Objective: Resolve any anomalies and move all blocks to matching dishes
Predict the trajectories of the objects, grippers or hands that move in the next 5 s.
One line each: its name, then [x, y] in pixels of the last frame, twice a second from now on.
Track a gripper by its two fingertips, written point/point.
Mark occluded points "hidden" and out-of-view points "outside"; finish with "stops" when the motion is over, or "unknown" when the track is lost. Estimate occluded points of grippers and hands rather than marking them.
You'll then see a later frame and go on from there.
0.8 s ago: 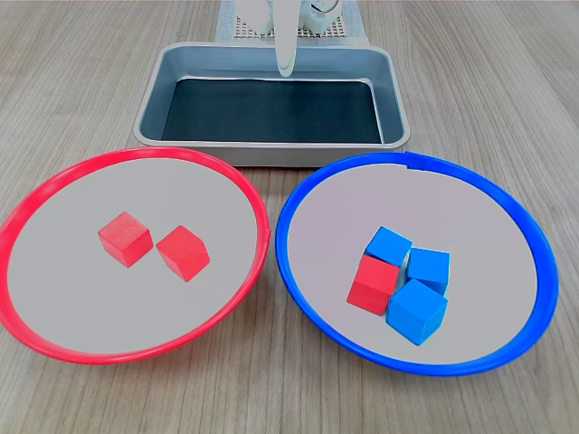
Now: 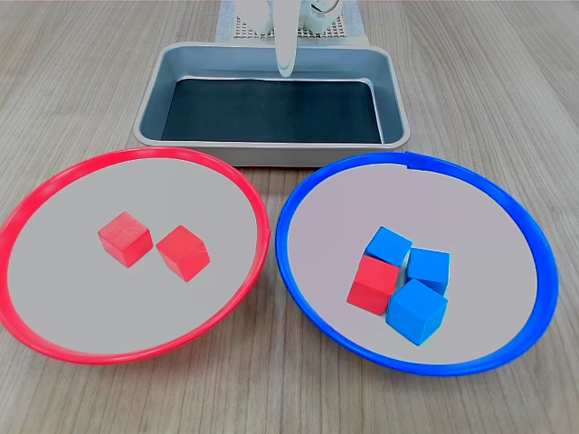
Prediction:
red cube: [373, 285] [373, 285] [373, 285] [373, 285] [373, 285] [373, 285] [372, 286] [367, 295] [348, 293] [360, 294] [369, 296]
blue cube: [387, 250] [387, 250] [387, 250] [387, 250] [387, 250] [387, 250] [404, 254] [419, 258] stops
blue cube: [427, 273] [427, 273] [427, 273] [427, 273] [427, 273] [427, 273] [446, 272] [462, 270] [458, 270] stops
blue cube: [416, 311] [416, 311] [416, 311] [416, 311] [416, 311] [416, 311] [422, 305] [428, 298] stops
white robot gripper: [285, 69]/[286, 76] [285, 69]/[286, 76] [314, 110]/[312, 112] [343, 152]/[339, 148] [375, 239]/[369, 225] [376, 297]/[371, 274] [387, 310]/[383, 286] [399, 317]/[394, 297] [383, 338]/[379, 292] [352, 332]/[351, 291] [373, 328]/[371, 291]

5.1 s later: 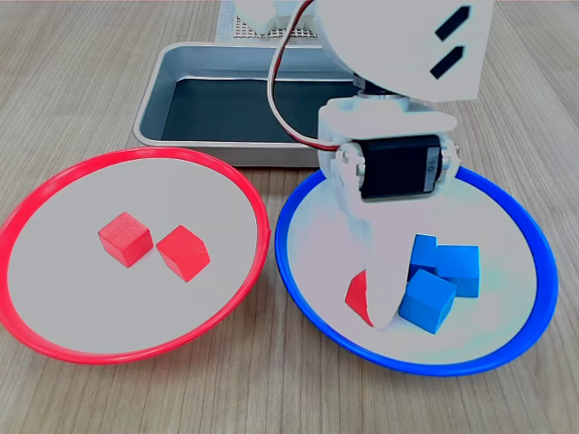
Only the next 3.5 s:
red cube: [371, 297] [343, 235] [316, 174] [217, 173] [165, 284] [159, 280] stops
white robot gripper: [380, 327]/[377, 291] [342, 264]/[342, 233] [305, 201]/[307, 176] [196, 193]/[207, 168] [123, 291]/[141, 248] [310, 60]/[310, 62] [294, 70]/[295, 77] [291, 69]/[292, 77]

